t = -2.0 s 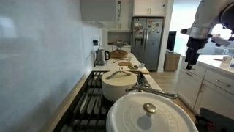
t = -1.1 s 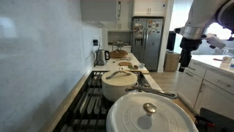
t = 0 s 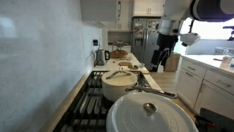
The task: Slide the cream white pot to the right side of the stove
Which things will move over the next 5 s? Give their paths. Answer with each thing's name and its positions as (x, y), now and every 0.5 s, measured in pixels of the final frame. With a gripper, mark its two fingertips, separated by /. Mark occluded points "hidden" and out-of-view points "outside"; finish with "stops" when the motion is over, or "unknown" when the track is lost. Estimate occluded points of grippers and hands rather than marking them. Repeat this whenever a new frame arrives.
gripper: (162, 66)/(154, 71) (154, 70)/(146, 74) (151, 76)/(144, 82) (150, 79)/(144, 86) (150, 82)/(143, 89) (148, 84)/(142, 91) (145, 85)/(141, 90) (143, 88)/(140, 91) (143, 88)/(141, 90) (143, 88)/(141, 90) (143, 86)/(141, 89)

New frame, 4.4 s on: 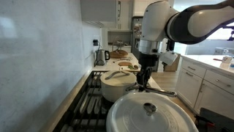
cream white pot: (120, 86) (119, 86) (118, 86) (117, 87) (116, 87) (116, 87) (116, 86) (116, 85) (119, 83) (120, 81) (121, 80)
gripper: (143, 88)/(141, 90) (143, 87)/(141, 89) (142, 85)/(142, 88) (142, 84)/(142, 86) (141, 82)/(142, 85) (140, 80)/(141, 83) (138, 78)/(140, 80) (137, 75)/(139, 76) (136, 73)/(138, 74) (136, 71)/(139, 71) (136, 70)/(138, 71)

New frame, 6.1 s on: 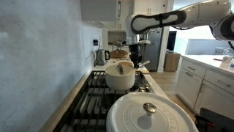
cream white pot: (121, 77) (122, 75) (125, 73) (125, 72) (126, 71) (128, 70) (130, 69) stops
gripper: (135, 67)/(138, 68) (137, 67)/(138, 67) (139, 65)/(141, 66) (140, 66)/(142, 66) (141, 65)/(142, 66) (142, 64)/(144, 65) (144, 63)/(146, 64) (145, 62)/(147, 63) (144, 58)/(148, 60) (142, 53)/(146, 55) (137, 49)/(137, 52)

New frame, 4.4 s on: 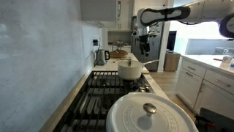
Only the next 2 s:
gripper: (142, 55)/(147, 57) (138, 49)/(138, 52) (141, 50)/(136, 54) (150, 49)/(141, 54) (152, 50)/(143, 54)

